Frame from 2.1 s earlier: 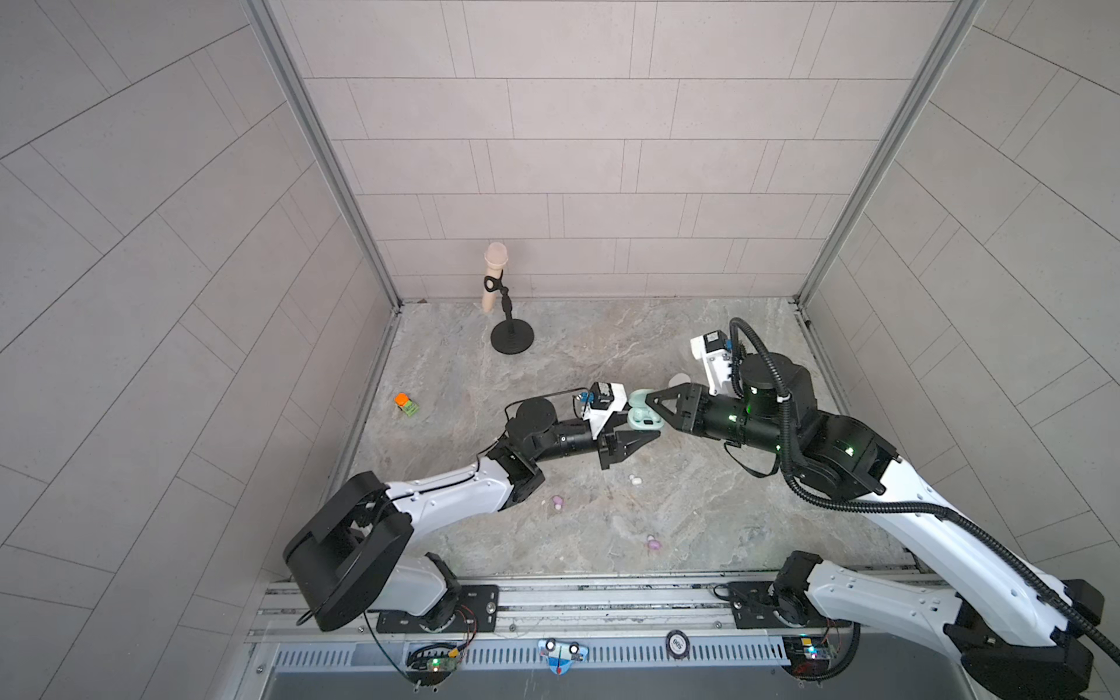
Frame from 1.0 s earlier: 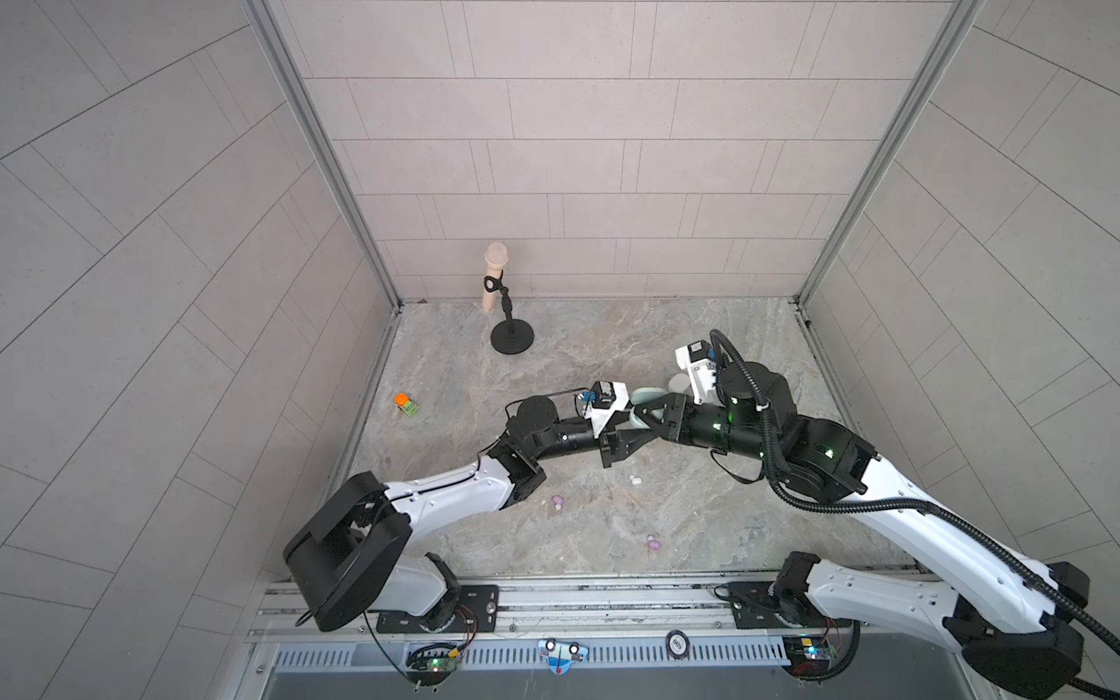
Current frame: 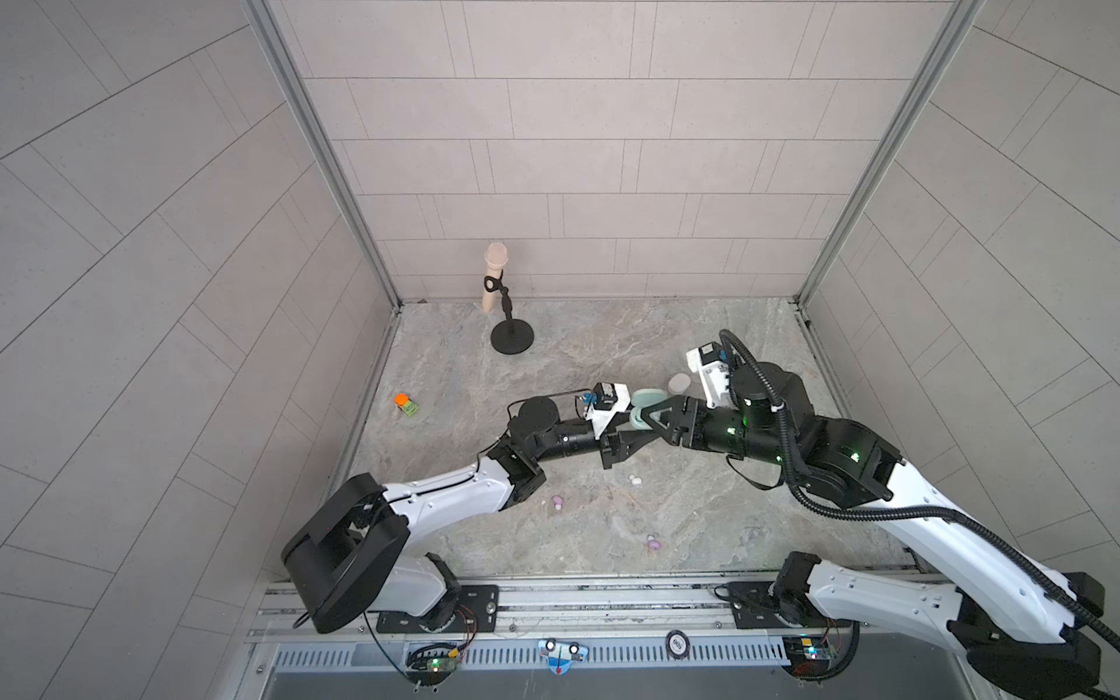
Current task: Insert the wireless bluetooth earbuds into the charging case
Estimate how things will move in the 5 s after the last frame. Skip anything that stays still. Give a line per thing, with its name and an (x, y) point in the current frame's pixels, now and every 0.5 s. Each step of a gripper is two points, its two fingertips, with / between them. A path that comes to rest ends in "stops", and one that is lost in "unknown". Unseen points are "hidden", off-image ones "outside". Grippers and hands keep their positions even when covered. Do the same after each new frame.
mint green charging case: (647, 409) (640, 416) (638, 429) (634, 432) (633, 432) hidden hidden hidden hidden hidden hidden
left gripper: (661, 432)/(649, 418) (654, 440)/(643, 424) (652, 448)/(640, 431) (650, 448)/(639, 432) (649, 448)/(638, 432) (648, 449)/(637, 432) (644, 449)/(632, 430) (619, 441)/(594, 423) (593, 432)/(563, 418) (583, 426)/(554, 414) (584, 421)/(555, 411)
right gripper: (641, 413)/(642, 409) (654, 404)/(656, 400) (639, 411)/(641, 406) (636, 427)/(638, 421) (625, 434)/(629, 421) (622, 435)/(625, 421) (628, 437)/(632, 423) (693, 449)/(699, 435) (732, 469)/(742, 458) (739, 468)/(749, 458) (739, 448)/(747, 435)

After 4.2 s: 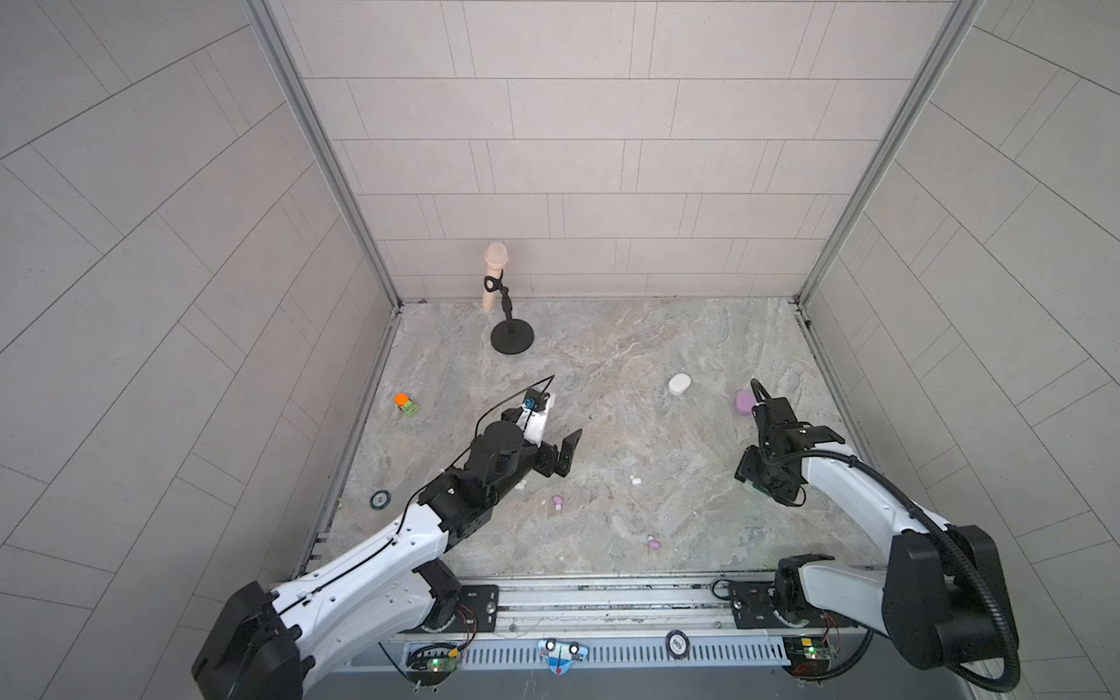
purple charging case: (745, 402) (745, 402) (745, 402) (745, 402) (744, 402) (720, 401) (712, 401) (704, 410) (693, 428) (689, 443) hidden
right gripper: (739, 480)/(751, 471) (739, 459)/(748, 448) (739, 438)/(746, 425) (735, 416)/(743, 403) (720, 390)/(738, 392) (700, 393)/(719, 393) (696, 389)/(715, 390) (690, 399)/(710, 400) (679, 423)/(700, 420) (678, 448)/(695, 438) (688, 452)/(697, 438)

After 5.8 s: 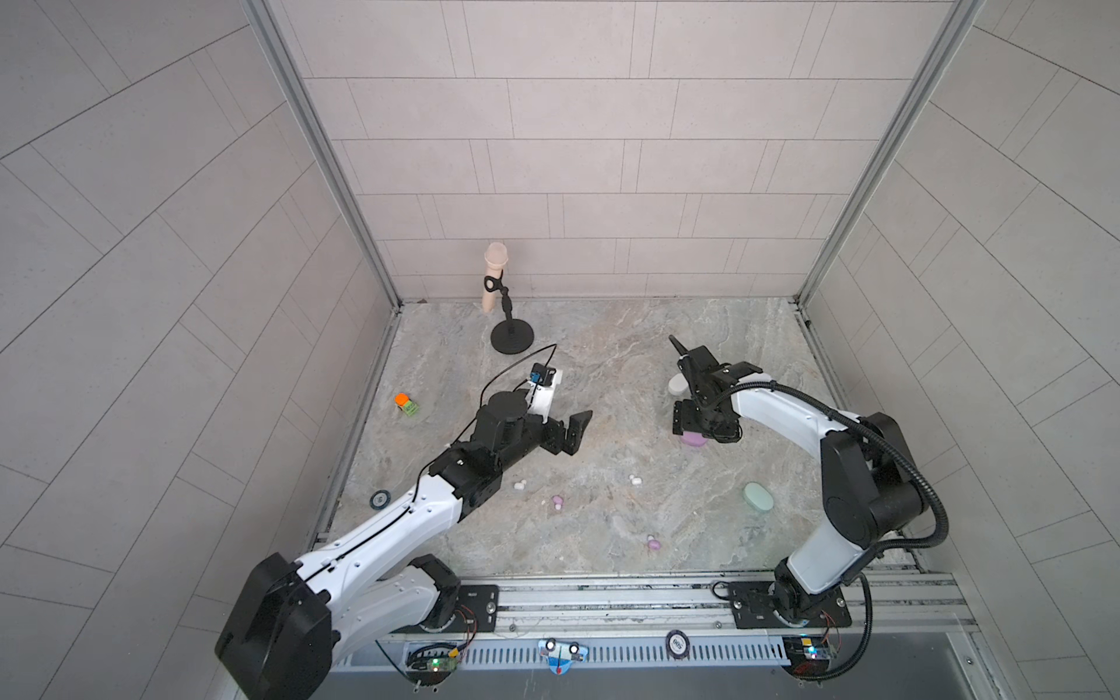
purple charging case: (693, 436) (691, 436) (691, 436) (692, 435) (694, 433) (700, 431) hidden (661, 431) (654, 433) stops
left gripper: (593, 409)/(562, 402) (593, 409)/(562, 402) (593, 409)/(562, 402) (595, 411)/(564, 404) (607, 426)/(577, 411) (633, 455)/(606, 431) (661, 472)/(640, 439) (670, 464)/(650, 434) (668, 457)/(651, 432) (667, 451)/(653, 432) (665, 448)/(653, 432)
right gripper: (675, 434)/(702, 434) (672, 434)/(700, 434) (673, 435)/(700, 434) (676, 437)/(698, 433) (681, 436)/(698, 428) (683, 436)/(697, 424) (665, 435)/(676, 422) (649, 439)/(657, 423) (642, 439)/(650, 423) stops

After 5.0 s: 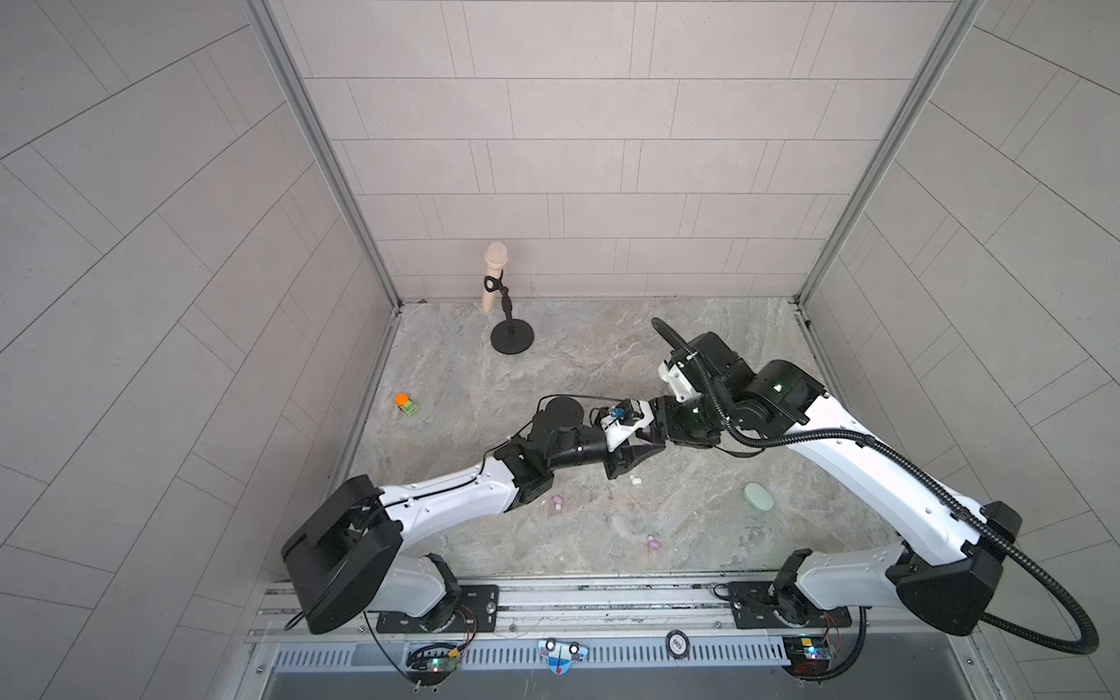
purple charging case: (649, 434) (649, 434) (649, 436) (643, 454) (638, 461) (636, 461) (633, 459) (639, 460) (629, 451) (608, 438) (588, 425)
left gripper: (665, 448)/(653, 432) (665, 446)/(653, 432) (665, 446)/(653, 432) (657, 469)/(645, 451) (652, 478)/(641, 458) (650, 478)/(640, 458) (646, 476)/(637, 457) (648, 484)/(641, 462) (640, 473)/(631, 453) (622, 458)/(609, 441) (604, 443)/(586, 430)
right gripper: (639, 439)/(647, 423) (639, 439)/(647, 422) (647, 434)/(653, 413) (658, 448)/(662, 439) (652, 468)/(656, 463) (643, 472)/(647, 469) (642, 467)/(646, 464) (649, 448)/(652, 445) (647, 459)/(650, 455) (653, 508)/(652, 500) (659, 556)/(654, 545)

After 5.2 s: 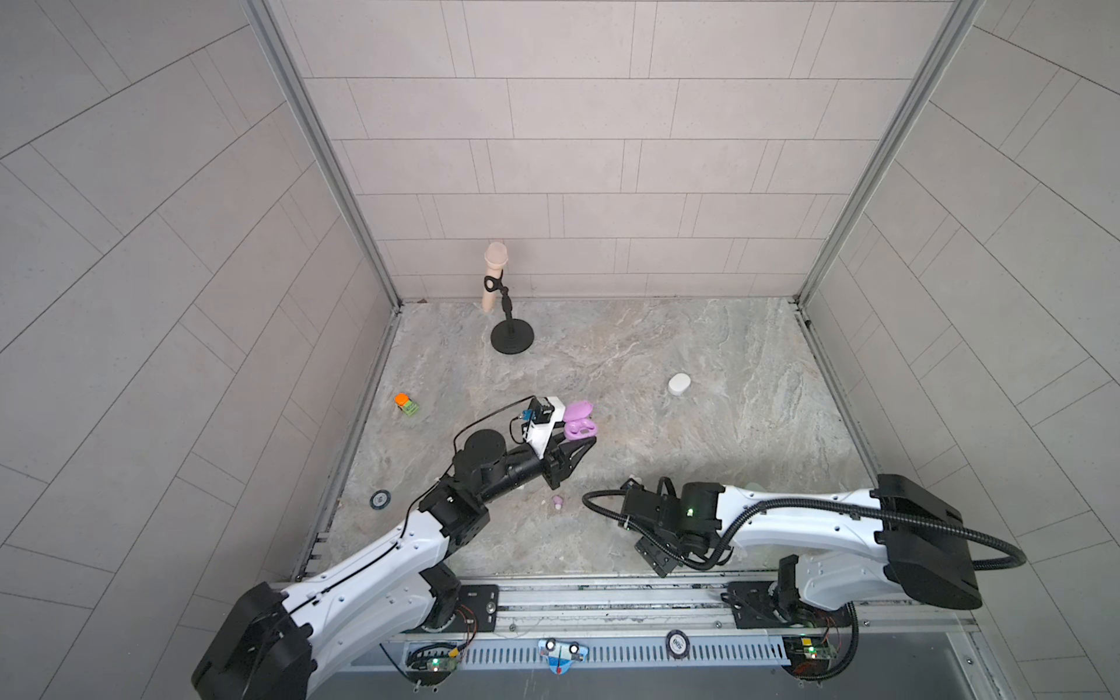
right gripper: (661, 576)/(655, 564) (661, 571)/(655, 560) (665, 551)/(657, 541) (669, 535)/(659, 523) (665, 549)/(653, 531) (662, 541)/(652, 524) (660, 532)/(651, 517) stops

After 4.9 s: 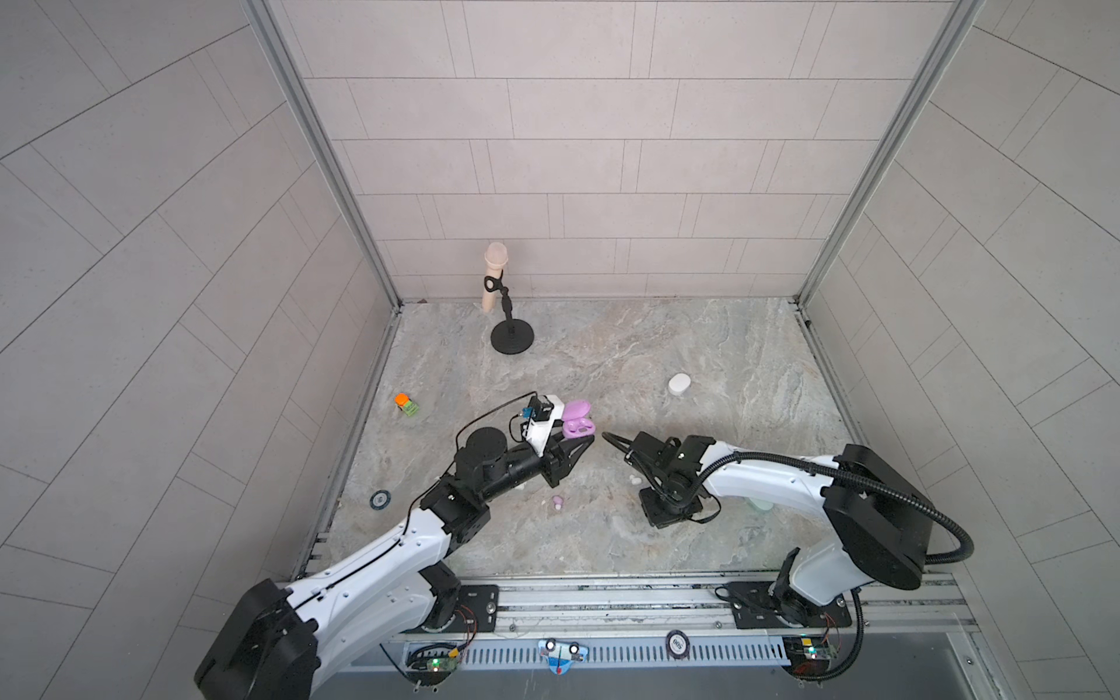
purple charging case: (577, 420) (577, 420) (577, 420) (577, 420) (577, 420) (577, 420) (577, 420) (581, 421) (604, 422) (639, 422) (654, 434)
left gripper: (595, 436)/(576, 425) (595, 436)/(576, 425) (595, 436)/(576, 425) (595, 436)/(576, 425) (595, 436)/(576, 425) (595, 436)/(576, 425) (595, 436)/(576, 425) (599, 438)/(580, 427) (619, 442)/(603, 428) (652, 445)/(639, 430) (665, 460)/(654, 442)
right gripper: (653, 527)/(647, 514) (653, 527)/(647, 516) (652, 527)/(646, 516) (650, 525)/(646, 516) (649, 523)/(646, 516) (651, 525)/(647, 520) (653, 525)/(649, 520) (668, 508)/(664, 502) (671, 480)/(669, 475) (666, 444)/(667, 441) (661, 436)/(663, 433)

